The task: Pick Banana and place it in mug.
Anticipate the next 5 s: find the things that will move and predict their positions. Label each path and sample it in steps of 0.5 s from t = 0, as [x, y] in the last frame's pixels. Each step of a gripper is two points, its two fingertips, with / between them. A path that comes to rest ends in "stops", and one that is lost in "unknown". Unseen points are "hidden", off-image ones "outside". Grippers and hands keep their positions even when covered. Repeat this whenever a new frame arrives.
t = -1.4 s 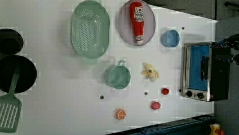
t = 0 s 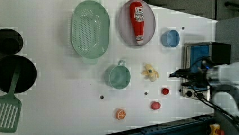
yellow peeled toy banana: [150, 72] [150, 71] [150, 69] [150, 68] [173, 67] [201, 66] [172, 79] [137, 87] [127, 79] [120, 76] [117, 77]
black robot gripper: [169, 77]/[171, 75] [163, 75]/[164, 73] [157, 73]/[158, 71] [150, 71]/[151, 70] [172, 71]/[174, 70] [201, 71]/[202, 70] [171, 84]/[173, 83] [136, 93]/[138, 92] [125, 83]/[128, 82] [124, 79]/[127, 76] [134, 76]/[136, 74]

